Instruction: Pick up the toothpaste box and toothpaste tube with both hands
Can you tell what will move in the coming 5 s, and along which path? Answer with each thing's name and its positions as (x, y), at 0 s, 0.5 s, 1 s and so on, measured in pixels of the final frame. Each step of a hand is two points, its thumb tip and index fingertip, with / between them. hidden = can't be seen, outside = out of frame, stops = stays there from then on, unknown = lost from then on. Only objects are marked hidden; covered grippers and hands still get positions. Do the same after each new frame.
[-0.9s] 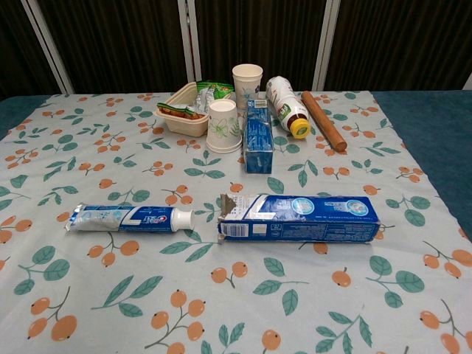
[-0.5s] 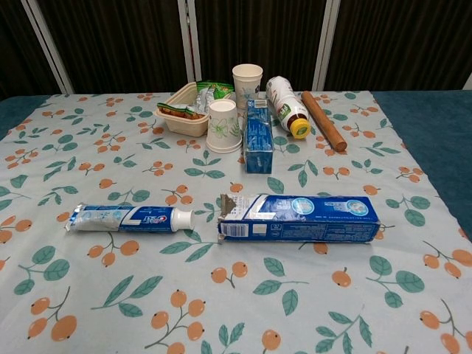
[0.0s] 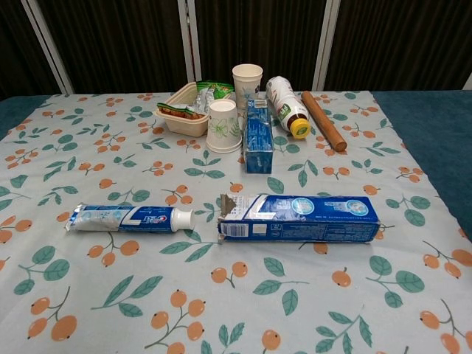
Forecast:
open blue toothpaste box: (299, 219) (299, 219) (299, 219) (299, 220) (305, 216) (326, 181) (349, 151) (363, 142) (376, 140) (382, 141) (387, 140)
blue and white toothpaste tube: (131, 219) (131, 219) (131, 219) (131, 219) (131, 219) (131, 219) (131, 219) (129, 217) (152, 152) (188, 89) (222, 77)
left robot hand: outside outside outside outside outside outside (84, 220)/(109, 178) (107, 223)/(117, 196) (136, 161)/(142, 138) (170, 97)/(177, 71) (205, 85)/(213, 60)
right robot hand: outside (365, 205)/(330, 138) (297, 224)/(271, 165) (287, 236)/(266, 184) (286, 225)/(275, 188) (304, 190)/(292, 149) (329, 160)/(317, 119) (343, 149)/(330, 107) (352, 145)/(340, 102) (356, 146)/(345, 102) (361, 143)/(353, 100)

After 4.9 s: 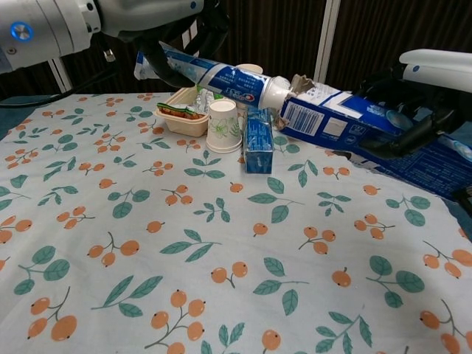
open blue toothpaste box: (386, 140) (388, 139) (413, 91) (436, 50) (452, 33) hidden hidden hidden hidden (441, 148) (404, 219)
blue and white toothpaste tube: (212, 77) (258, 77) hidden hidden hidden hidden hidden hidden hidden hidden hidden
left robot hand: (195, 85)/(202, 60) (244, 85)/(255, 60) outside outside outside (128, 21)/(127, 0) outside outside outside outside outside
right robot hand: (360, 144)/(351, 100) (365, 140)/(358, 99) (400, 81)/(403, 46) (434, 31)/(444, 3) (459, 18)/(468, 0) outside outside outside outside (433, 150)/(431, 111) (383, 216)/(379, 178)

